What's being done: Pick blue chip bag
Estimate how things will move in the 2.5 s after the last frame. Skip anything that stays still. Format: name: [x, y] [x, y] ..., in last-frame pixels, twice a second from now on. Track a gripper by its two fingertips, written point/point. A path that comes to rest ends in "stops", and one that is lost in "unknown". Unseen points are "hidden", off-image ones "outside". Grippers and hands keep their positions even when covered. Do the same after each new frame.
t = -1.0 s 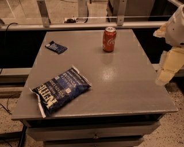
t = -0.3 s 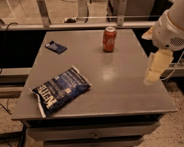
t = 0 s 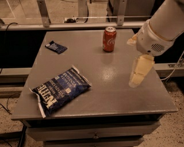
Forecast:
blue chip bag: [60, 91] [60, 91] [60, 91] [60, 91] [59, 90] [61, 83]
robot gripper: [133, 85]/[128, 42] [112, 91]/[108, 52] [93, 96]/[91, 59] [78, 96]/[78, 65] [69, 92]/[70, 72] [71, 81]/[71, 69]

